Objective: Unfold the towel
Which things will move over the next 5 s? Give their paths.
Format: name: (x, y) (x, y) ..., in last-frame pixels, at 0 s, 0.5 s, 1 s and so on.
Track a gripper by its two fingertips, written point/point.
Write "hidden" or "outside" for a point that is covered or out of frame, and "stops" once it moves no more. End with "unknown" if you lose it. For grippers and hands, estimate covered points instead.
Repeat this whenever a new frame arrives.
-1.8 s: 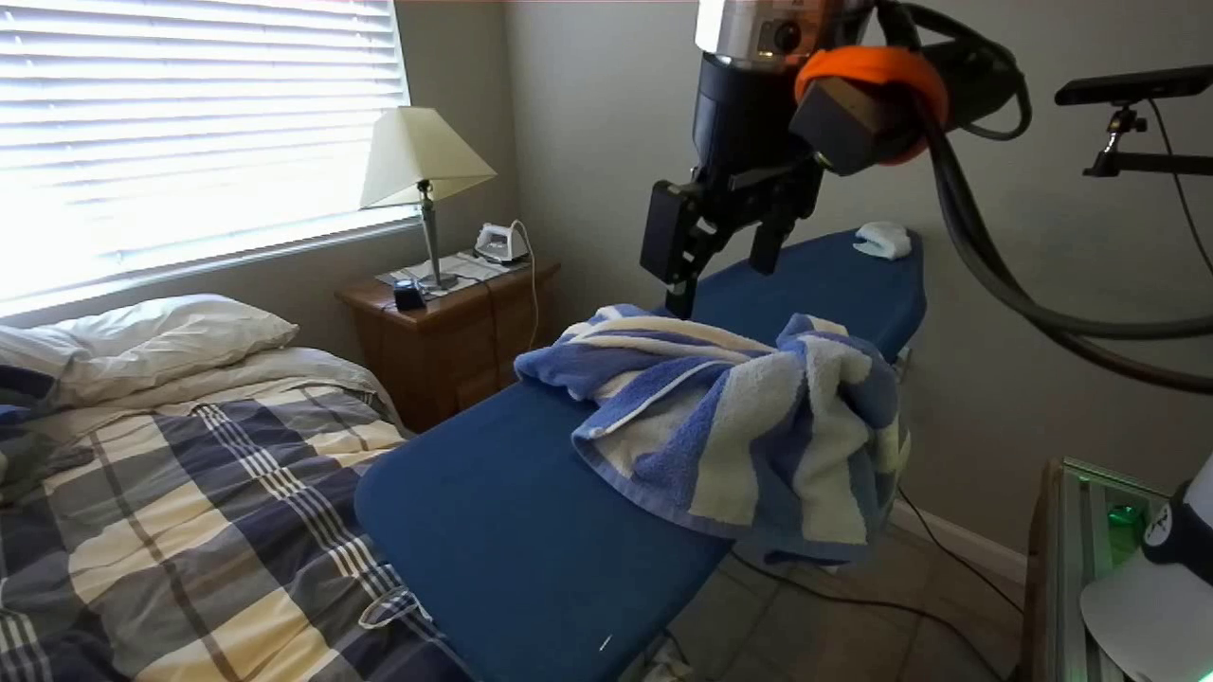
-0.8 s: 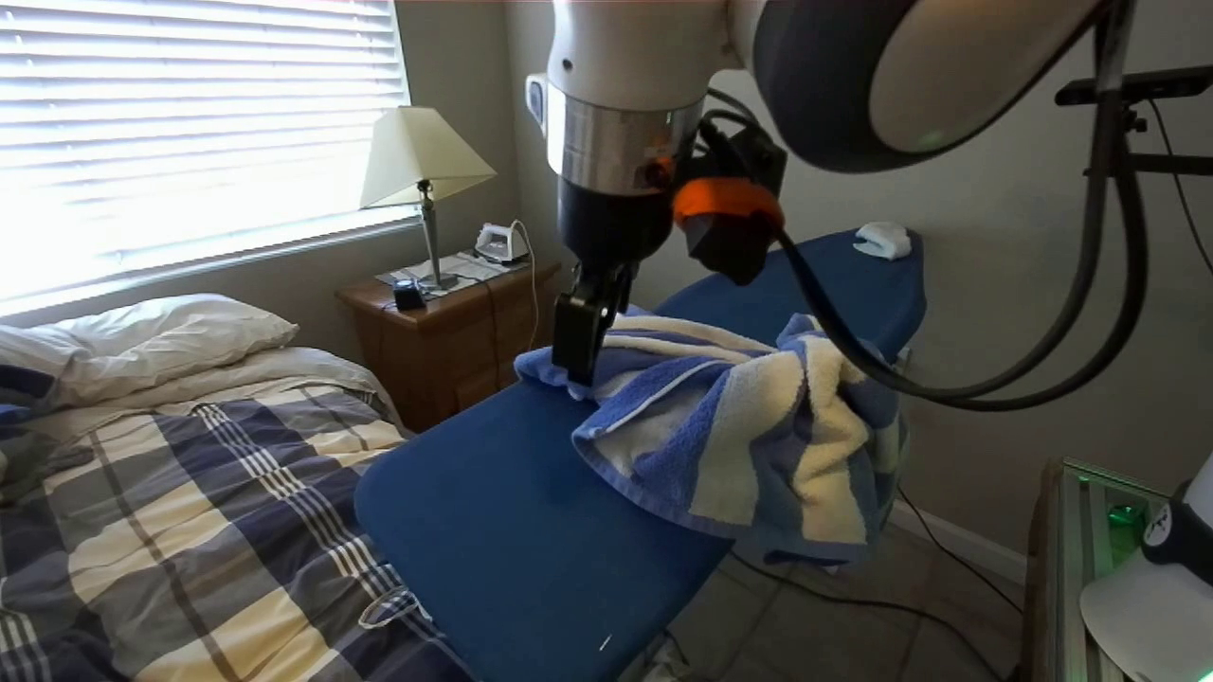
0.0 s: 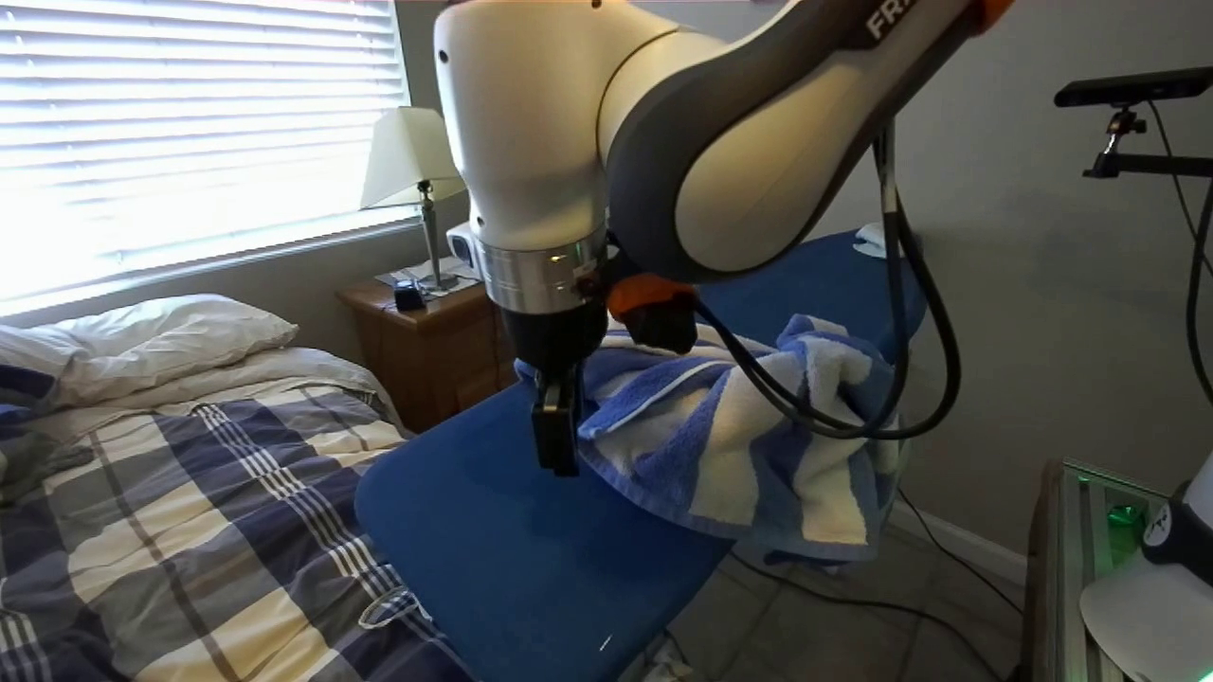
blue and white striped towel: (743, 421) (743, 421) (743, 421) (743, 421) (743, 421) (743, 421) (742, 415) (751, 399) (775, 390) (784, 420) (775, 444)
gripper: (573, 396)/(566, 466) (586, 423)/(585, 459) (592, 428)/(592, 433) (591, 419)/(591, 423) (592, 417)/(592, 424) (591, 420)/(591, 435) (584, 389)/(583, 395) (655, 227)/(652, 232) (826, 112)/(821, 118) (833, 238)/(830, 245) (758, 344)/(756, 351)

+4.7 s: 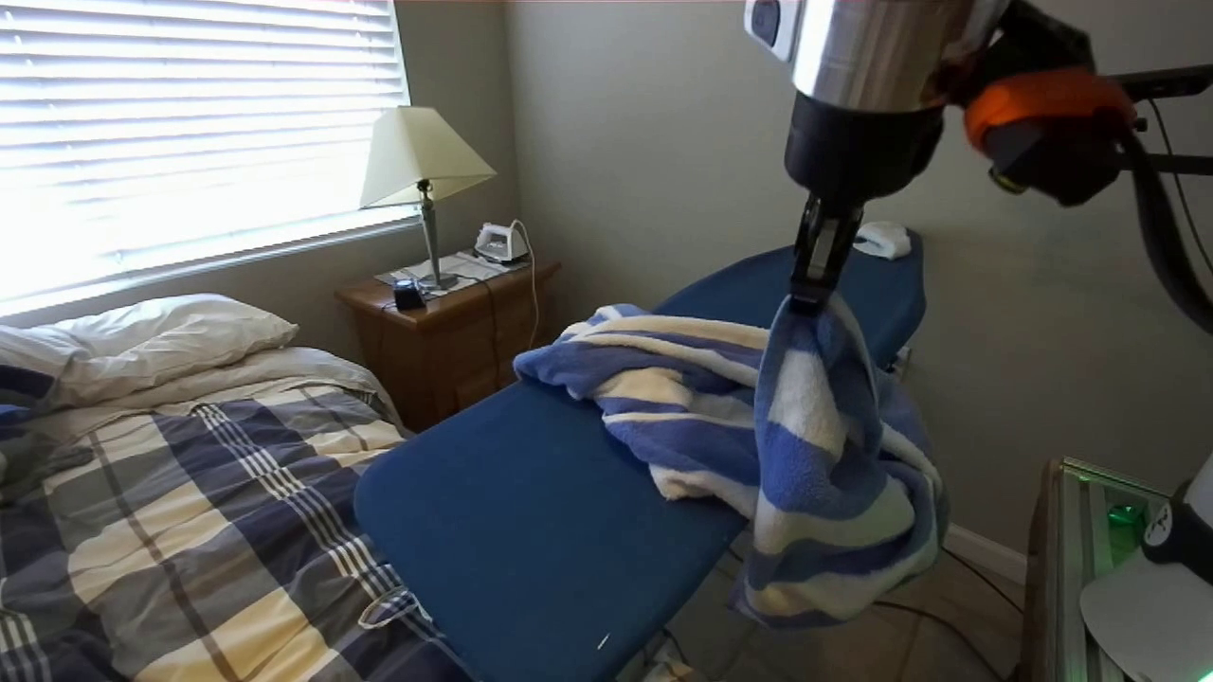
blue and white striped towel: (781, 443) (770, 444) (758, 445) (751, 445) (751, 445) (751, 445) (751, 445) (751, 442) (751, 438) (759, 406) (765, 385)
gripper: (803, 298)/(801, 304) (718, 377)/(717, 384) (690, 304)/(673, 340) (697, 237)/(655, 284) (683, 241)/(640, 282) (675, 298)/(638, 320) (663, 324)/(632, 331) (651, 339)/(638, 341) (643, 317)/(642, 317) (728, 245)/(725, 244) (802, 210)/(799, 210)

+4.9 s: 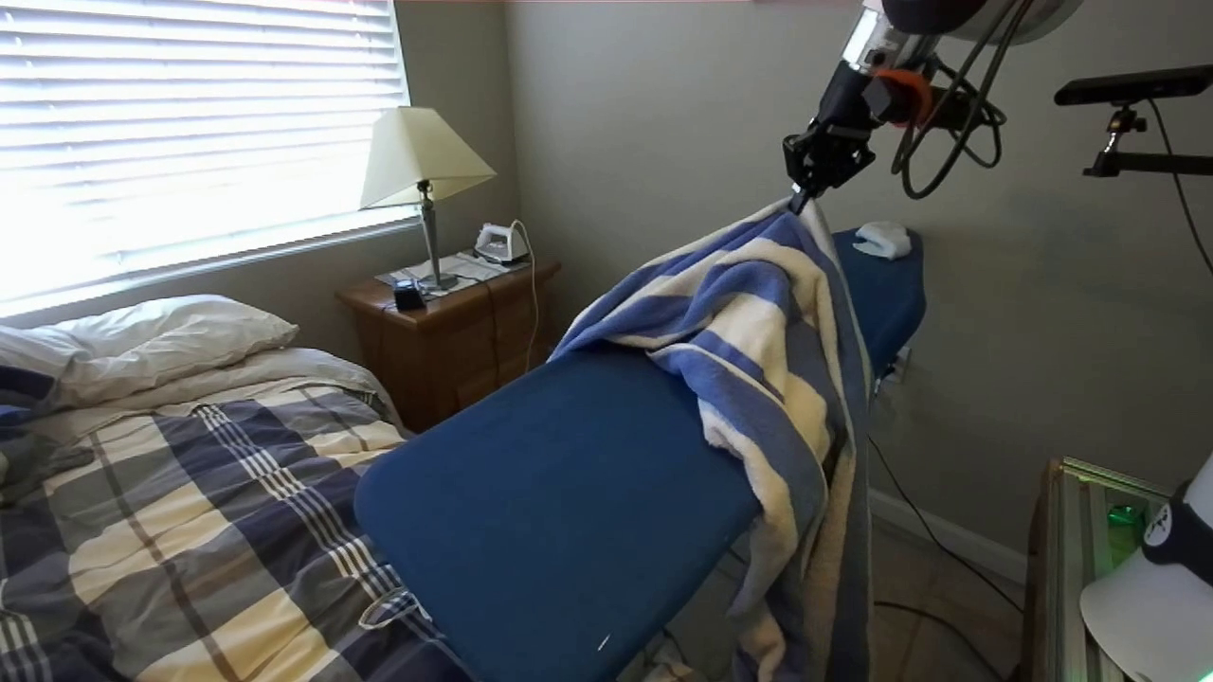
blue and white striped towel: (764, 385) (771, 390) (773, 402) (775, 414) stops
gripper: (799, 211)/(797, 211) (799, 216)/(796, 216) (812, 193)/(780, 195) (734, 171)/(675, 174) (656, 260)/(598, 265) (675, 314)/(618, 331) (686, 317)/(635, 343) (687, 335)/(639, 364) (696, 339)/(650, 369) (690, 357)/(658, 378) (659, 354)/(651, 358)

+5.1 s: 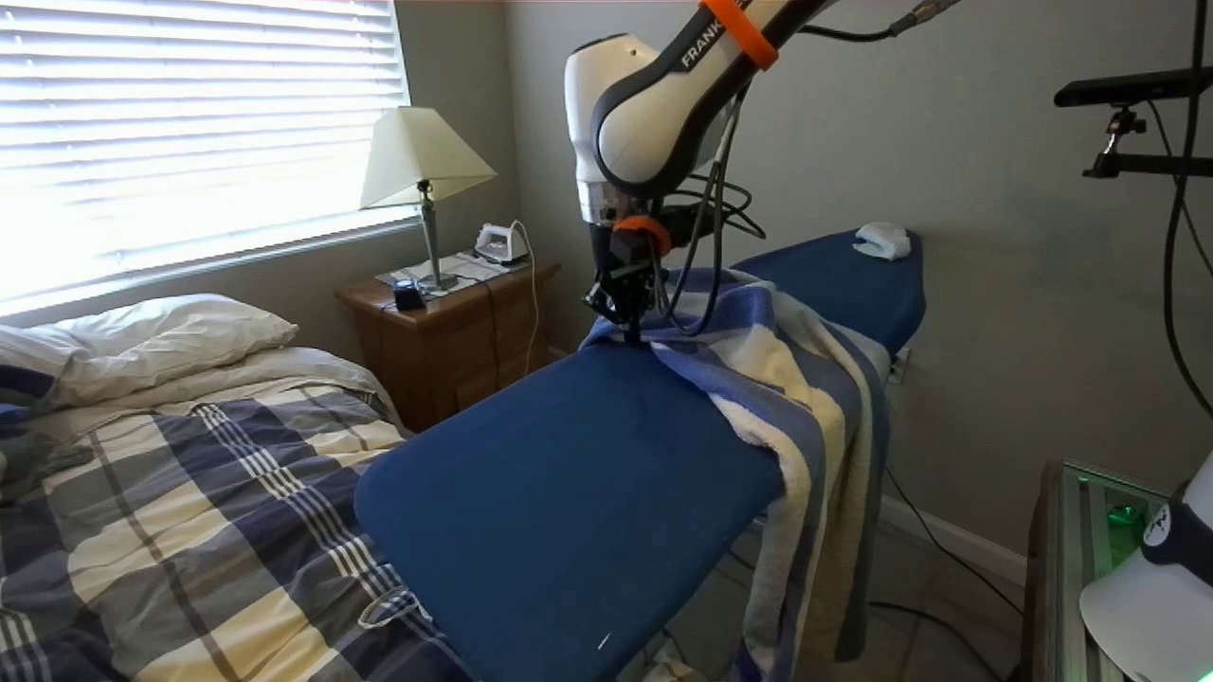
blue and white striped towel: (775, 415) (775, 415) (775, 415) (775, 415) (775, 415) (775, 415) (775, 415) (763, 416) (747, 424) (727, 437) (707, 441)
gripper: (637, 342)/(636, 342) (610, 327)/(609, 327) (649, 337)/(624, 351) (669, 340)/(623, 368) (674, 352)/(631, 380) (663, 364)/(643, 376) (660, 365)/(658, 366) (609, 332)/(607, 333) (536, 319)/(533, 321) (469, 335)/(467, 336) (424, 345)/(422, 345)

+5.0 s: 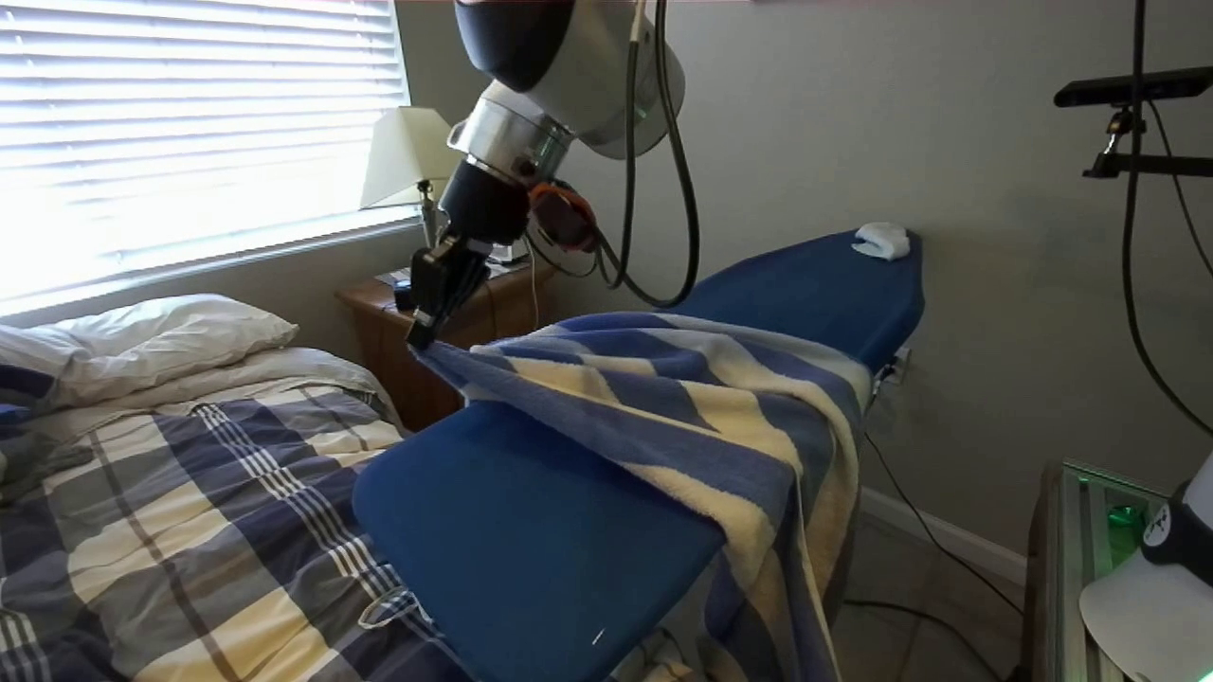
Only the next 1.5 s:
gripper: (424, 345)/(422, 345) (418, 355)/(417, 355) (426, 352)/(417, 345) (472, 337)/(440, 339)

